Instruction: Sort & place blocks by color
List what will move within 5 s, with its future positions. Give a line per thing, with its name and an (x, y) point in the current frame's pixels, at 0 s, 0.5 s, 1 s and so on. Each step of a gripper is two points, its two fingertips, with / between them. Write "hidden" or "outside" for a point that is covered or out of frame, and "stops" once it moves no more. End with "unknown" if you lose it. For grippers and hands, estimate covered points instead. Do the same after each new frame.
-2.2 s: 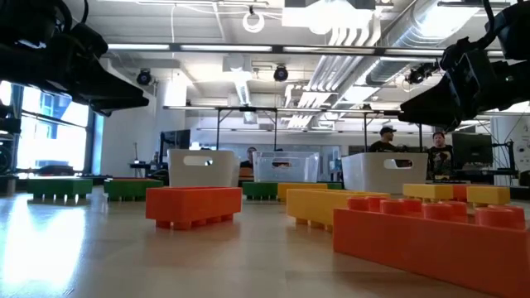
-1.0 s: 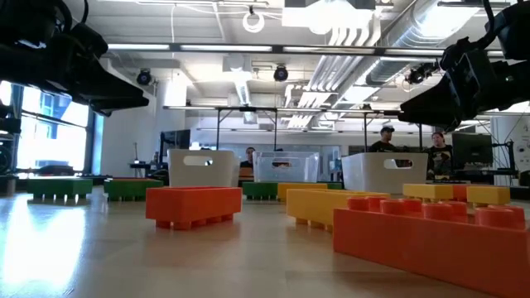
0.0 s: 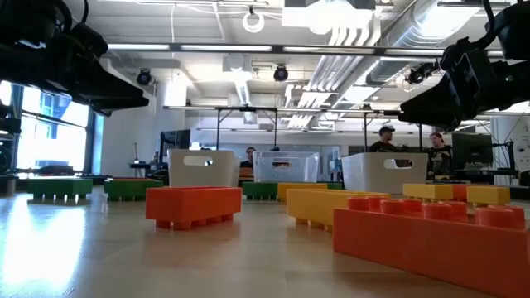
robot's right gripper: (400, 111)/(398, 120) (400, 111)/(398, 120) (400, 111)/(398, 120) (400, 111)/(398, 120) (396, 92)/(396, 108) (396, 45)/(398, 64) (398, 73)/(411, 88) (404, 114)/(420, 124) (408, 149)/(429, 153) (414, 174)/(432, 174) (417, 191)/(434, 189)

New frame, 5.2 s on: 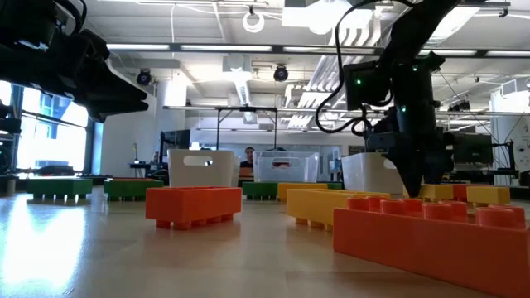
yellow block: (428, 193) (423, 188) (395, 153) (368, 113) (377, 137) (381, 147) hidden hidden hidden hidden hidden
robot's left gripper: (148, 107)/(146, 98) (148, 107)/(146, 98) (151, 92)/(151, 81) (157, 70)/(159, 61) (153, 95)/(155, 87) (149, 124)/(150, 117) (146, 134)/(147, 128) (142, 148)/(148, 143) (139, 161)/(147, 158) (135, 187)/(141, 187) (136, 196)/(140, 198)
robot's right gripper: (416, 198)/(432, 195) (418, 197)/(425, 195) (374, 152)/(381, 154) (357, 110)/(364, 111) (367, 143)/(375, 142) (369, 149)/(376, 147) (366, 149)/(379, 147) stops

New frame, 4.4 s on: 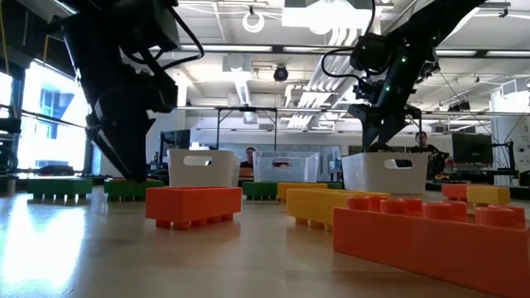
green block: (133, 190) (138, 186) (142, 183) (162, 159) (182, 135) (196, 122) (201, 128) (201, 127) (201, 167) hidden hidden
robot's left gripper: (135, 183)/(142, 183) (133, 197)/(138, 199) (144, 187)/(147, 188) (194, 120)/(199, 117) (197, 121)/(202, 120) (192, 127)/(199, 126) (200, 134)/(207, 133) (201, 132)/(208, 131) (200, 130)/(210, 130) (212, 126)/(222, 123) (217, 123)/(226, 120)
robot's right gripper: (365, 149)/(378, 147) (364, 149)/(378, 148) (356, 138)/(370, 141) (343, 118)/(355, 128) (345, 106)/(357, 121) (353, 98)/(367, 115) (420, 130)/(438, 138) (460, 143)/(483, 141) (455, 144)/(478, 142) (462, 146)/(478, 143) (457, 150)/(471, 147)

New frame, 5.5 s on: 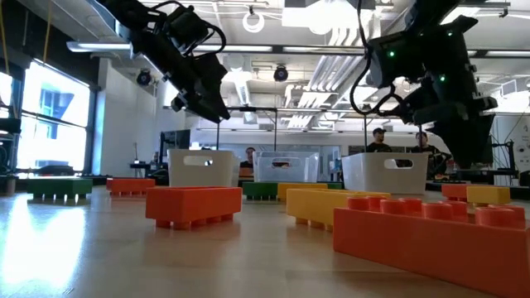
orange block: (461, 192) (461, 192) (463, 192) (454, 186) (380, 147) (304, 107) (285, 104) (280, 136) (279, 157) (278, 178) (277, 182)
robot's left gripper: (220, 122)/(228, 119) (221, 121)/(229, 118) (221, 121)/(229, 118) (220, 122)/(229, 119) (218, 127)/(227, 122) (207, 135)/(216, 131) (176, 145)/(185, 144) (155, 148)/(162, 148) (142, 152)/(148, 151) (104, 157)/(104, 157) (82, 154)/(63, 155)
robot's right gripper: (468, 169)/(479, 163) (466, 186)/(477, 178) (466, 202)/(476, 193) (465, 195)/(469, 190) (360, 145)/(365, 145) (291, 101)/(296, 102) (275, 107)/(280, 107) (276, 134)/(280, 134) (276, 134)/(287, 134) (270, 120)/(280, 120) (264, 97)/(274, 97)

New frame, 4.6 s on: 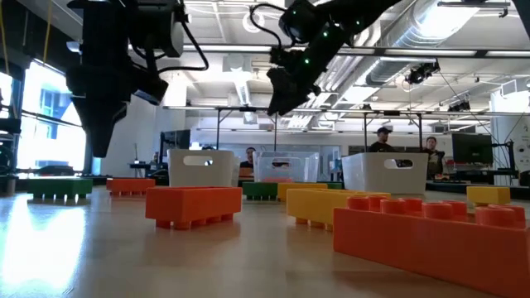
green block: (60, 188) (60, 188) (60, 188) (60, 188) (60, 188) (76, 181) (119, 160) (174, 126) (223, 88) (242, 62) (247, 55)
robot's left gripper: (101, 157)/(96, 157) (82, 154)/(60, 156) (60, 171)/(33, 177) (67, 179)/(41, 187) (60, 190)/(35, 199) (60, 190)/(48, 195) (111, 165)/(104, 166) (169, 146)/(166, 146) (228, 103)/(227, 100) (245, 82)/(246, 77) (251, 71)/(253, 66)
robot's right gripper: (268, 115)/(278, 115) (265, 93)/(274, 94) (265, 89)/(274, 90) (265, 89)/(274, 90) (265, 89)/(274, 90) (255, 79)/(265, 89) (248, 55)/(251, 71) (246, 45)/(246, 58) (245, 41)/(245, 55) (240, 37)/(240, 51) (244, 46)/(245, 55)

